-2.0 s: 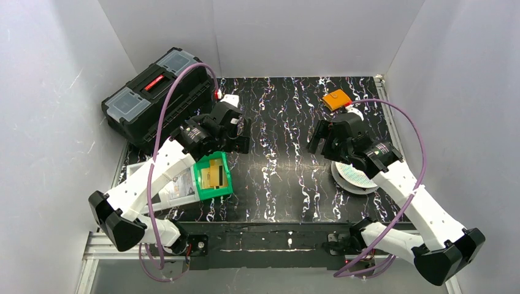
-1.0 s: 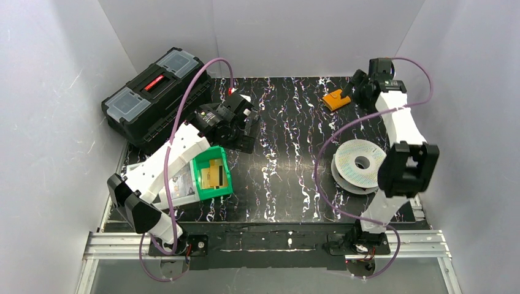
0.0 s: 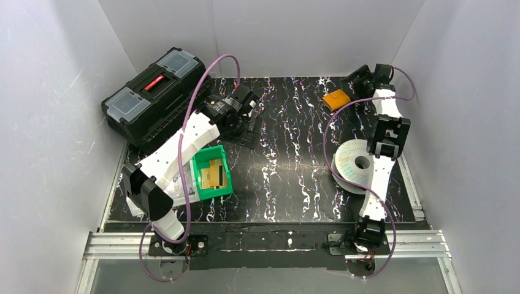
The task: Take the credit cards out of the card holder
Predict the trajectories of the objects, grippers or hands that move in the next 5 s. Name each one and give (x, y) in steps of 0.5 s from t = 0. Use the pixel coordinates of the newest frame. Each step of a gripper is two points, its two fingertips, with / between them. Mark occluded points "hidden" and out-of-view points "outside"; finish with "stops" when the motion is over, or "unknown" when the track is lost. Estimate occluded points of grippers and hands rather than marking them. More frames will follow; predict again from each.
orange card holder: (336, 100) (330, 101) (313, 112) (299, 135) (286, 158) (283, 166) (284, 166) (283, 167) (280, 168) stops
robot's left gripper: (225, 138)/(249, 145) (224, 139)/(249, 146) (222, 139)/(247, 146) (217, 156)/(241, 158) (238, 158)/(261, 163) (266, 160)/(277, 165) (276, 160)/(282, 163) (279, 162)/(279, 162) (277, 164)/(277, 164) stops
robot's right gripper: (342, 78)/(349, 93) (333, 77)/(337, 92) (305, 91)/(315, 104) (278, 136)/(292, 146) (292, 134)/(308, 145) (301, 163)/(316, 175) (302, 164)/(316, 176) (302, 168)/(316, 179) (294, 168)/(309, 179) (286, 166)/(300, 176) (291, 171)/(300, 177)

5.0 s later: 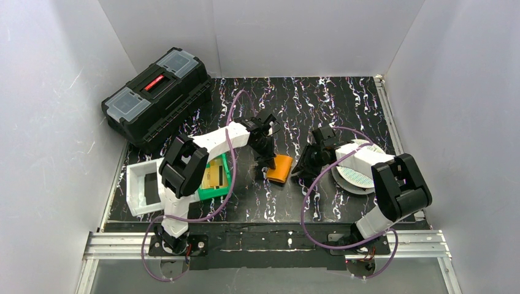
robot's left gripper: (274, 166)/(274, 166) (272, 165)/(272, 165) (277, 164)/(277, 164) (273, 165)/(273, 165) (267, 165)/(267, 165) (268, 169)/(268, 169) (263, 179)/(263, 179) (260, 182)/(260, 182) (259, 182)/(259, 182) (257, 182)/(257, 182) (255, 178)/(255, 178)
robot's right gripper: (293, 172)/(299, 176) (288, 161)/(303, 171) (280, 163)/(290, 170) (284, 166)/(285, 166) (285, 169)/(295, 174) (287, 166)/(304, 173) (281, 172)/(299, 175) (283, 174)/(301, 176) (275, 182)/(293, 180) (266, 181)/(285, 175) (269, 179)/(276, 177)

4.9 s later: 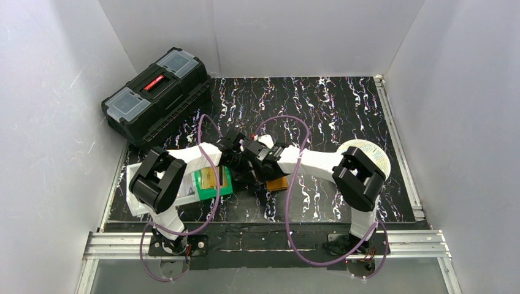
robot's left gripper: (255, 181)/(255, 181) (254, 177)/(254, 177) (252, 176)/(252, 176) (250, 175)/(250, 175) (252, 166)/(254, 165) (265, 172)/(265, 172) (265, 173)/(265, 173) (263, 174)/(263, 174) (267, 172)/(267, 172) (280, 170)/(280, 170) (279, 174)/(279, 174)
robot's right gripper: (265, 180)/(282, 174) (272, 173)/(275, 173) (290, 173)/(291, 173) (296, 180)/(296, 180) (294, 176)/(294, 176) (297, 177)/(297, 177) (287, 162)/(296, 163) (269, 169)/(275, 170) (272, 166)/(281, 167) (279, 170)/(284, 171) (282, 175)/(283, 176)

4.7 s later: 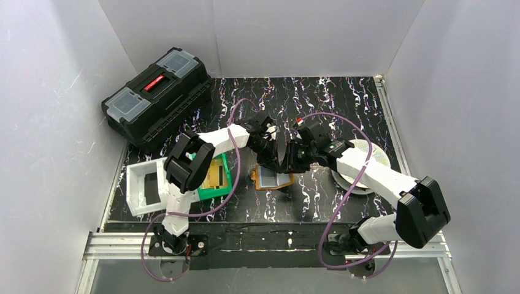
robot's left gripper: (280, 171)/(280, 171) (278, 174)/(278, 174) (261, 171)/(261, 171) (259, 173)/(259, 173) (260, 174)/(260, 174) (261, 174)/(261, 174) (261, 175)/(261, 175) (260, 175)/(260, 175) (260, 175)/(260, 175) (260, 180)/(260, 180) (261, 182)/(261, 182)
robot's right gripper: (279, 170)/(284, 171) (282, 176)/(283, 176) (284, 176)/(285, 177) (283, 179)/(285, 180) (274, 175)/(286, 179) (262, 174)/(281, 174) (265, 175)/(284, 173) (265, 176)/(284, 173) (264, 175)/(284, 172) (264, 180)/(283, 177) (256, 182)/(275, 177)

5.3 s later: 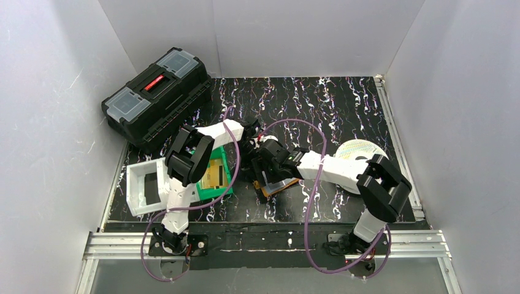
robot's left gripper: (260, 182)/(260, 182) (260, 181)/(260, 181) (260, 181)/(260, 181) (260, 181)/(260, 181) (258, 179)/(258, 179) (252, 169)/(253, 169) (269, 170)/(269, 170) (276, 176)/(276, 176) (285, 178)/(285, 178) (283, 179)/(283, 179) (277, 178)/(278, 178)
robot's right gripper: (260, 183)/(278, 176) (262, 183)/(277, 177) (265, 183)/(280, 177) (267, 182)/(279, 178) (266, 179)/(279, 179) (270, 179)/(280, 184) (271, 178)/(280, 184) (272, 173)/(285, 179) (287, 176)/(298, 180) (292, 181)/(297, 183) (294, 185)/(295, 186)

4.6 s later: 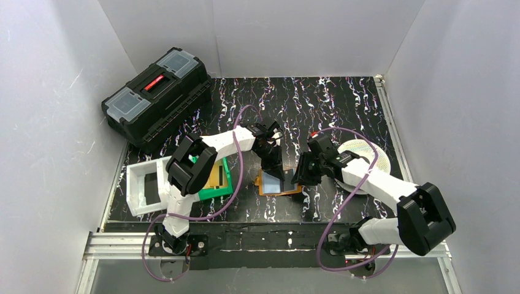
black credit card: (288, 180) (287, 180) (285, 180) (282, 180) (279, 180) (279, 180) (279, 180) (279, 180) (272, 179) (261, 172) (250, 163)
robot's left gripper: (285, 179)/(285, 179) (279, 177)/(279, 177) (276, 178)/(279, 177) (277, 178)/(279, 178) (275, 176)/(275, 176) (269, 177)/(270, 176) (268, 177)/(270, 176) (271, 179)/(273, 179) (272, 180)/(272, 180) (263, 177)/(263, 177) (256, 171)/(256, 171)
robot's right gripper: (292, 181)/(298, 183) (294, 184)/(295, 184) (294, 186)/(294, 186) (291, 186)/(292, 186) (291, 186)/(291, 186) stops

